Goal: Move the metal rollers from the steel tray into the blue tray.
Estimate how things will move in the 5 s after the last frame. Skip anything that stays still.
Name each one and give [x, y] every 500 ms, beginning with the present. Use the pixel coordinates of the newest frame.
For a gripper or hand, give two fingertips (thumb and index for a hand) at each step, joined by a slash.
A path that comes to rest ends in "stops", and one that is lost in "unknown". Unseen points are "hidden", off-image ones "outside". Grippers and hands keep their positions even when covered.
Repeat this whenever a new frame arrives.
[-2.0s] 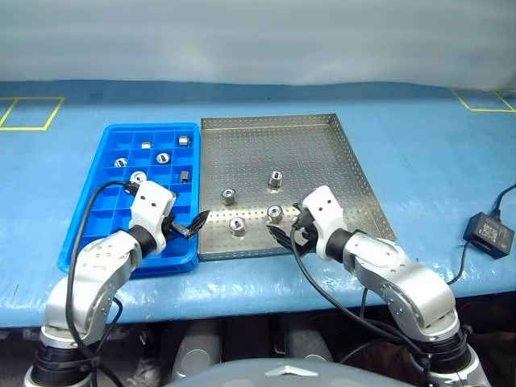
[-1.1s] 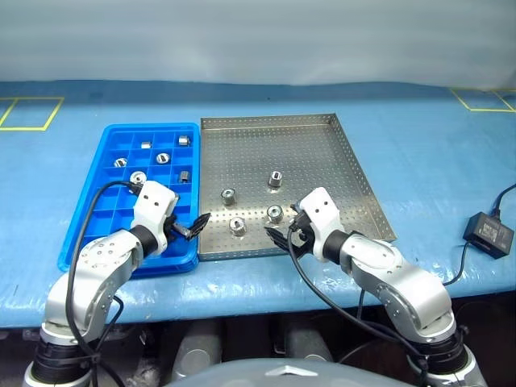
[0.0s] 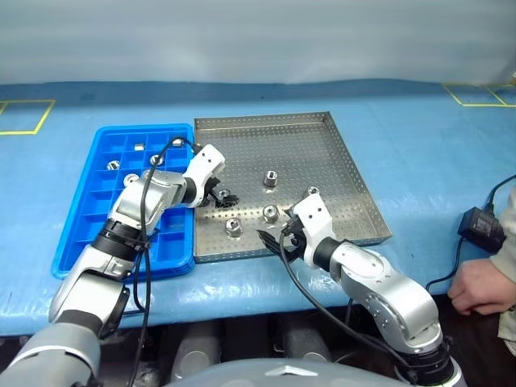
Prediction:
metal roller: [225, 196] [219, 183] [200, 160] hidden hidden [94, 205] [94, 205] hidden hidden [113, 194] [105, 199]
metal roller: [233, 227] [231, 227] [232, 226] [236, 226] [239, 225] [230, 226] [228, 228] [190, 219] [137, 210] [132, 215] [126, 220]
metal roller: [271, 178] [269, 178] [269, 178] [273, 178] [277, 179] [267, 178] [266, 178] [274, 178] [283, 180] [279, 179] [274, 179]
metal roller: [311, 193] [310, 193] [310, 193] [314, 194] [318, 196] [307, 193] [306, 193] [314, 195] [323, 198] [319, 197] [314, 195]
left gripper: [220, 185]/[239, 200] [216, 175]/[231, 185] [189, 153]/[207, 155] [168, 148]/[196, 150] [146, 144]/[185, 144] [231, 195]/[251, 216] [226, 219]/[238, 232] [184, 211]/[199, 219] [126, 201]/[143, 203] [159, 186]/[185, 190] [212, 171]/[241, 176]
right gripper: [256, 230]/[284, 210] [253, 228]/[280, 208] [247, 227]/[274, 205] [240, 228]/[267, 205] [233, 229]/[259, 205] [260, 235]/[287, 214] [258, 235]/[286, 215] [243, 236]/[270, 213] [225, 239]/[248, 211] [237, 235]/[262, 210] [254, 230]/[283, 210]
human hand: [474, 310]/[460, 309] [470, 315]/[455, 314] [470, 320]/[454, 318] [473, 326]/[458, 324] [477, 332]/[461, 329] [467, 319]/[451, 317] [466, 318]/[451, 316] [473, 328]/[457, 325] [481, 340]/[465, 337] [478, 336]/[463, 333] [474, 329]/[458, 327]

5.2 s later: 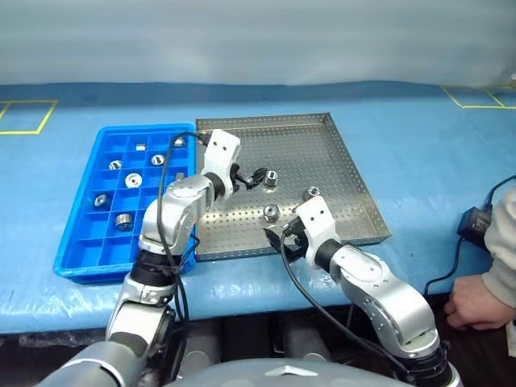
metal roller: [101, 201] [93, 206] [87, 210] [86, 210] hidden [139, 182] [135, 183] hidden hidden [107, 197] [107, 197]
metal roller: [123, 222] [117, 226] [112, 230] [122, 224] [145, 210] [157, 204] [153, 205] hidden hidden [129, 219] [129, 219]
metal roller: [271, 178] [264, 178] [260, 179] [198, 160] [110, 187] [102, 228] [112, 227] [108, 237] [101, 243] [98, 247] [98, 247]
metal roller: [311, 193] [305, 193] [300, 191] [310, 194] [331, 201] [342, 206] [339, 204] [327, 199] [321, 197] [307, 186] [284, 164]
metal roller: [271, 213] [265, 213] [261, 212] [261, 212] hidden [298, 218] [296, 217] hidden hidden [276, 214] [276, 214]
metal roller: hidden hidden hidden hidden [329, 228] [339, 233] [337, 232] [326, 225] [319, 224] [315, 225] [314, 228]
left gripper: [237, 164]/[268, 169] [249, 168]/[272, 174] [251, 174]/[270, 177] [190, 156]/[210, 157] [99, 181]/[121, 180] [90, 221]/[111, 218] [104, 210]/[135, 207] [136, 188]/[179, 189] [193, 199]/[229, 212] [221, 203]/[254, 222] [208, 198]/[244, 212]
right gripper: [263, 228]/[293, 210] [267, 224]/[298, 207] [267, 223]/[298, 207] [244, 221]/[274, 200] [205, 230]/[230, 201] [193, 244]/[215, 211] [206, 238]/[231, 208] [241, 219]/[268, 198] [281, 199]/[308, 191] [296, 181]/[321, 179] [275, 166]/[293, 160]
human hand: [472, 326]/[456, 324] [465, 318]/[450, 316] [460, 312]/[446, 310] [470, 325]/[455, 322] [488, 354]/[472, 351] [496, 372]/[480, 368] [494, 368]/[477, 364] [484, 350]/[468, 347] [479, 341]/[464, 338] [477, 336]/[461, 332] [477, 336]/[462, 333]

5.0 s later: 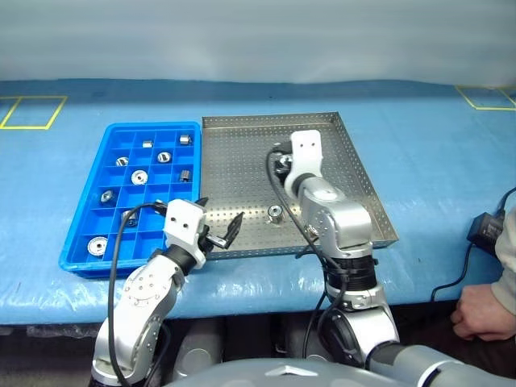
metal roller: [107, 197] [131, 185] [157, 174] [178, 166] [178, 166] [138, 183] [108, 196] [105, 198] [108, 196] [121, 189] [127, 186]
metal roller: [129, 219] [150, 207] [173, 197] [192, 190] [192, 190] [156, 206] [129, 218] [127, 219] [130, 218] [141, 212] [147, 208]
metal roller: [98, 247] hidden [142, 216] [161, 207] [162, 206] [125, 228] [98, 246] [96, 248] [99, 246] [110, 237] [116, 233]
metal roller: [284, 164] [219, 169] [214, 174] [220, 171] [221, 174] [187, 188] [161, 196] [159, 198] [161, 197] [173, 193] [178, 190]
metal roller: [276, 214] hidden [322, 226] [330, 229] hidden [279, 214] [276, 215] [271, 215] [251, 189] [219, 199] [196, 213]
metal roller: [314, 228] [335, 235] [355, 246] [372, 257] [372, 257] hidden hidden [318, 227] hidden hidden [335, 237]
left gripper: [208, 198]/[244, 212] [131, 207]/[176, 208] [112, 220]/[159, 215] [116, 217]/[162, 212] [134, 205]/[178, 205] [185, 203]/[222, 214] [219, 210]/[252, 229] [222, 213]/[253, 232] [186, 203]/[223, 212] [166, 215]/[205, 222] [169, 221]/[207, 231]
right gripper: [275, 166]/[293, 160] [213, 174]/[225, 162] [208, 178]/[221, 167] [213, 175]/[227, 165] [219, 171]/[239, 154] [253, 194]/[281, 176] [269, 214]/[296, 199] [263, 218]/[282, 207] [245, 193]/[259, 182] [214, 204]/[226, 192] [211, 211]/[229, 196]
human hand: [477, 336]/[462, 333] [493, 365]/[476, 358] outside outside outside [482, 347]/[466, 343] [477, 338]/[462, 335] [474, 334]/[459, 331] [473, 336]/[459, 333] [461, 348]/[443, 345] [446, 355]/[429, 352]

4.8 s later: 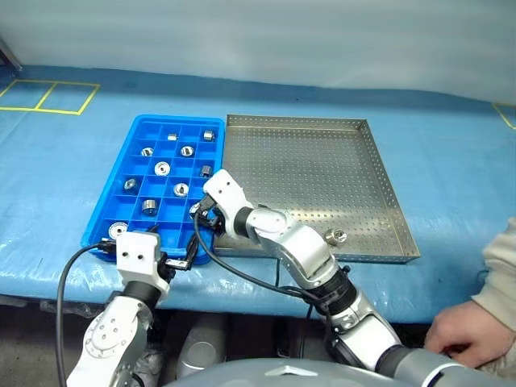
metal roller: [131, 185] [123, 189] [102, 199] [103, 199] [105, 198] [106, 198] [109, 197] [123, 189] [161, 171] [163, 172] [138, 182]
metal roller: [149, 207] [143, 210] [124, 220] [125, 220] [126, 219] [129, 219] [131, 218] [142, 211] [177, 196] [179, 195] [156, 204]
metal roller: [119, 231] [111, 236] [93, 250] [94, 249] [95, 248] [97, 247] [99, 246] [111, 237] [147, 214] [158, 209] hidden
metal roller: [181, 189] [174, 192] [156, 199] [157, 198] [158, 198] [160, 198] [162, 197] [166, 195] hidden [210, 183] [208, 184]
metal roller: [198, 211] [193, 214] [178, 216] [179, 216] [180, 216] [181, 216] [183, 215] [187, 214] hidden hidden [205, 209]
metal roller: [335, 237] hidden [311, 225] [292, 205] [273, 185] [272, 183] [264, 182] [225, 168] [188, 206] [193, 222] [177, 228]
left gripper: [157, 225]/[198, 234] [185, 216]/[222, 227] [214, 215]/[245, 234] [218, 218]/[249, 237] [222, 221]/[252, 241] [222, 222]/[253, 241] [205, 220]/[239, 235] [147, 216]/[187, 217] [115, 239]/[159, 232] [138, 217]/[180, 220] [159, 204]/[197, 213]
right gripper: [193, 217]/[206, 205] [238, 202]/[264, 184] [291, 216]/[321, 206] [279, 203]/[308, 191] [267, 189]/[296, 176] [259, 178]/[283, 170] [256, 185]/[273, 177] [219, 175]/[234, 162] [181, 213]/[196, 197] [207, 221]/[232, 199] [235, 216]/[264, 195]
human hand: [451, 357]/[431, 354] [438, 351]/[427, 350] [311, 194]/[301, 193] [371, 243]/[358, 235] [431, 293]/[416, 276] [446, 338]/[437, 323] [477, 347]/[467, 335] [476, 367]/[462, 357] outside [362, 274]/[354, 259] [214, 179]/[209, 169]

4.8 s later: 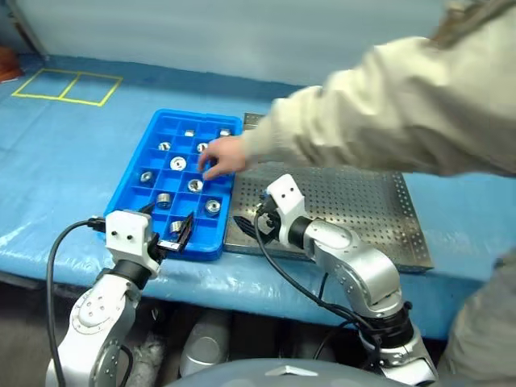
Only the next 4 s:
metal roller: [147, 177] [124, 188] [115, 192] [115, 192] [115, 192] [124, 188] [157, 173] [174, 168] [168, 169]
metal roller: [164, 200] [144, 209] [135, 213] [135, 214] [135, 214] [144, 210] [173, 198] [188, 192] [183, 193]
metal roller: hidden [105, 240] [105, 240] [105, 240] [104, 241] [113, 234] [142, 216] [158, 209] [152, 210]
metal roller: [195, 185] [227, 181] [256, 187] [272, 196] [274, 198] [239, 175] [210, 175] [218, 179] [210, 183]
metal roller: [212, 207] [195, 211] [188, 213] [188, 213] [187, 213] [195, 211] [221, 206] [234, 203] [229, 204]
metal roller: [177, 228] hidden hidden hidden hidden [164, 235] [185, 225] [198, 220] [193, 222]
left gripper: [155, 203]/[193, 212] [166, 205]/[203, 214] [172, 206]/[209, 216] [175, 208]/[212, 217] [178, 209]/[215, 219] [143, 217]/[184, 218] [111, 234]/[158, 228] [127, 219]/[171, 217] [148, 202]/[189, 208]
right gripper: [233, 217]/[262, 194] [238, 215]/[267, 195] [240, 214]/[268, 196] [247, 207]/[274, 192] [263, 200]/[283, 191] [232, 179]/[247, 170] [202, 179]/[217, 168] [202, 180]/[225, 165] [223, 180]/[247, 160]
human hand: [204, 177]/[199, 168] [229, 180]/[224, 170] [314, 232]/[303, 214] [430, 309]/[413, 289] [501, 347]/[483, 334] [505, 356]/[486, 344] outside outside outside

